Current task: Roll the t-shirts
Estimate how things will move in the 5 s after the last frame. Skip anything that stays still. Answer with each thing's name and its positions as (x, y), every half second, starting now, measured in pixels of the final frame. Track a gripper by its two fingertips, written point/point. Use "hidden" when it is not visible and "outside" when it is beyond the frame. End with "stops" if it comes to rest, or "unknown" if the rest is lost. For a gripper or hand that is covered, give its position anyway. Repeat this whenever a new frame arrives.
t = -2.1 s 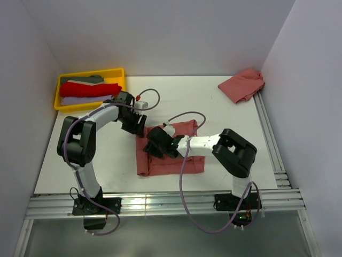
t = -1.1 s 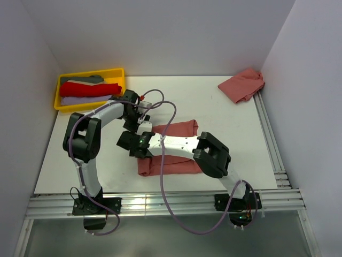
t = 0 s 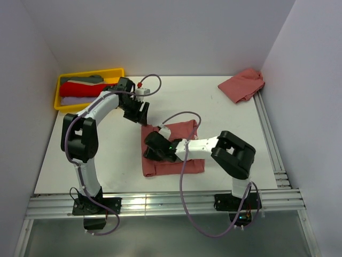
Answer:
folded and rolled salmon t-shirt: (171, 149) (167, 150) (167, 150) (166, 150) (165, 150) (166, 150) (166, 150) (167, 150) (169, 150) (167, 151) (162, 152)
robot's left gripper: (138, 122)/(147, 125) (136, 134)/(145, 137) (136, 136)/(145, 139) (135, 135)/(144, 139) (135, 135)/(144, 139) (135, 134)/(145, 138) (137, 123)/(148, 128) (128, 116)/(140, 120) (128, 121)/(139, 125) (133, 128)/(143, 134) (136, 133)/(145, 138)
robot's right gripper: (145, 155)/(148, 156) (141, 152)/(143, 154) (140, 150)/(145, 154) (139, 149)/(146, 152) (135, 147)/(141, 149) (139, 153)/(145, 154) (137, 153)/(146, 154) (140, 155)/(149, 155) (147, 156)/(151, 157) (144, 157)/(147, 158) (140, 156)/(142, 158)

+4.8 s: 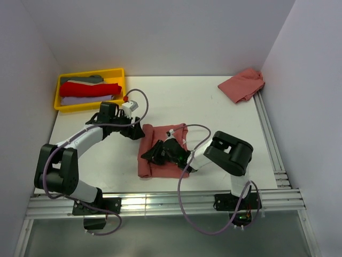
robot's left gripper: (135, 130)/(145, 135) (136, 136)/(145, 140) (136, 136)/(146, 140) (136, 136)/(146, 140) (136, 136)/(146, 140) (135, 135)/(147, 140) (129, 125)/(142, 130) (128, 127)/(141, 132) (131, 133)/(143, 138) stops
robot's right gripper: (142, 157)/(144, 158) (142, 155)/(144, 158) (144, 153)/(151, 156) (137, 152)/(145, 153) (138, 154)/(147, 155) (140, 156)/(149, 157) (142, 157)/(147, 158) (140, 155)/(142, 157) (142, 154)/(144, 158) (139, 153)/(148, 157) (138, 152)/(148, 154)

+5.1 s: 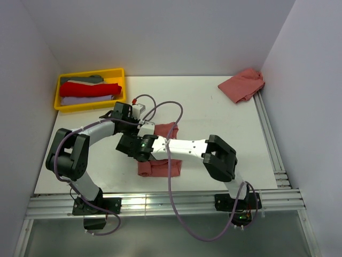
folded and rolled salmon t-shirt: (158, 150) (159, 150) (160, 150) (162, 150) (160, 148) (152, 149) stops
robot's left gripper: (133, 133)/(146, 138) (133, 133)/(146, 138) (132, 131)/(146, 137) (126, 119)/(140, 124) (128, 123)/(141, 127) (130, 129)/(144, 134) (132, 131)/(145, 136) (133, 131)/(146, 136) (133, 131)/(146, 136) (134, 129)/(147, 134) (127, 122)/(141, 126)
robot's right gripper: (135, 151)/(145, 153) (136, 153)/(146, 154) (140, 156)/(150, 157) (149, 157)/(154, 158) (147, 154)/(150, 156) (139, 155)/(142, 157) (139, 154)/(147, 158) (142, 154)/(152, 156) (134, 153)/(143, 154) (141, 154)/(151, 155) (142, 154)/(152, 155)

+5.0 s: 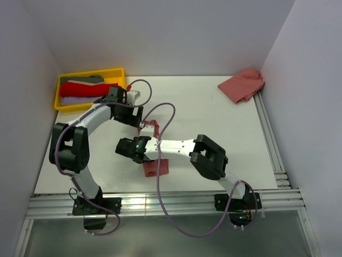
robot's left gripper: (127, 122)/(141, 126) (126, 119)/(140, 123) (126, 122)/(140, 127) (131, 130)/(144, 135) (133, 131)/(146, 137) (133, 131)/(146, 137) (133, 131)/(146, 137) (133, 131)/(147, 137) (133, 125)/(146, 130) (127, 121)/(140, 125) (131, 128)/(143, 131)
robot's right gripper: (142, 154)/(152, 155) (146, 153)/(152, 155) (143, 150)/(147, 152) (144, 149)/(146, 151) (143, 146)/(149, 149) (144, 146)/(152, 147) (139, 146)/(148, 147) (140, 149)/(149, 150) (146, 150)/(148, 151) (149, 149)/(151, 150) (148, 148)/(149, 149)

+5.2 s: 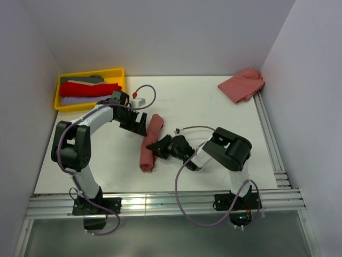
folded and rolled salmon t-shirt: (151, 143) (153, 144) (154, 145) (154, 145) (155, 145) (155, 145) (153, 137) (142, 93) (121, 61) (96, 64) (95, 72)
robot's left gripper: (134, 131)/(146, 135) (140, 133)/(152, 139) (143, 134)/(155, 139) (144, 134)/(156, 140) (147, 135)/(158, 140) (154, 137)/(161, 141) (157, 137)/(158, 138) (141, 87)/(142, 87) (119, 53)/(120, 53) (90, 66)/(92, 65) (89, 77)/(90, 75)
robot's right gripper: (147, 148)/(148, 149) (150, 148)/(152, 152) (152, 148)/(159, 153) (156, 151)/(157, 151) (157, 151)/(157, 152) (157, 152)/(157, 152) (156, 150)/(163, 154) (165, 146)/(173, 150) (172, 150)/(180, 154) (171, 153)/(179, 156) (168, 154)/(176, 158)

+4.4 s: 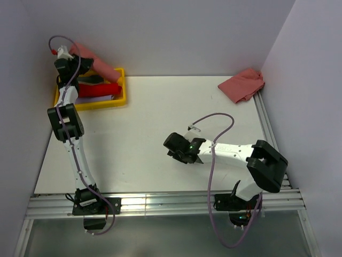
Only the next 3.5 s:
folded and rolled salmon t-shirt: (96, 63) (95, 71) (94, 76) stops
robot's left gripper: (92, 61)/(93, 60) (89, 76)/(90, 75) (86, 79)/(89, 76) (82, 81)/(89, 73) (77, 79)/(86, 70) (65, 74)/(76, 64) (83, 77)/(96, 73) (115, 118)/(127, 124)
robot's right gripper: (172, 152)/(180, 156) (169, 154)/(177, 158) (168, 155)/(176, 159) (167, 155)/(175, 158) (167, 155)/(175, 158) (166, 154)/(174, 157) (168, 148)/(176, 151) (184, 148)/(192, 152)

